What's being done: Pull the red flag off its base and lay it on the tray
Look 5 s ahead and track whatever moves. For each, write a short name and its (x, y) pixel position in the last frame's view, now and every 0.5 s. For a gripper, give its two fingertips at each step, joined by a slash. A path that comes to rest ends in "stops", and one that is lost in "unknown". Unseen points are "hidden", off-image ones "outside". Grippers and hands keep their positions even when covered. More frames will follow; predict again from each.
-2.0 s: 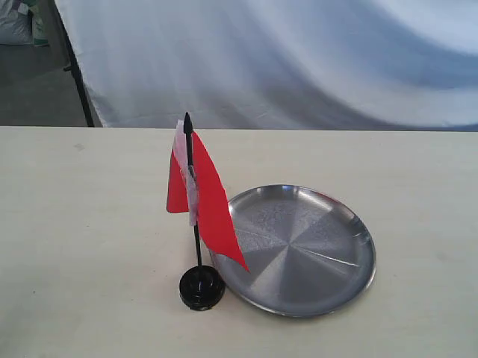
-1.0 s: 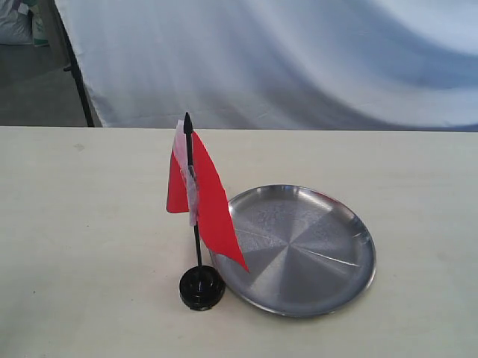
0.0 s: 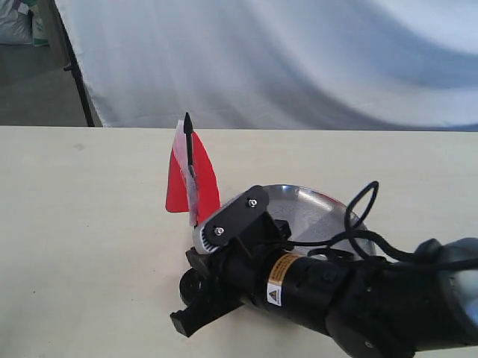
red flag on black pole: (197, 197) (200, 197) (203, 197) (201, 193) (197, 189) (196, 180) (275, 157) (306, 192) (303, 205) (301, 217) (300, 219)
robot's right gripper: (195, 254)/(195, 254) (172, 264)/(201, 241) (185, 280)/(212, 260) (170, 243)/(191, 228) (184, 235)/(187, 233) (189, 218)/(192, 216) (260, 194)/(263, 194) (285, 221)/(288, 221) (266, 250)/(305, 246) (250, 232)/(288, 228) (270, 202)/(270, 202)

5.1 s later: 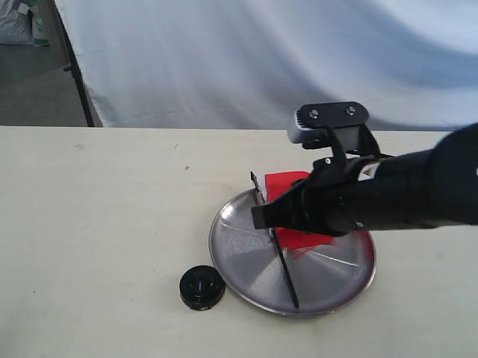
robot's right gripper: (281, 208)/(281, 208) (350, 221)/(351, 221) (409, 276)/(409, 276) (455, 261)/(455, 261) (471, 257)/(471, 256) outside outside outside outside stops

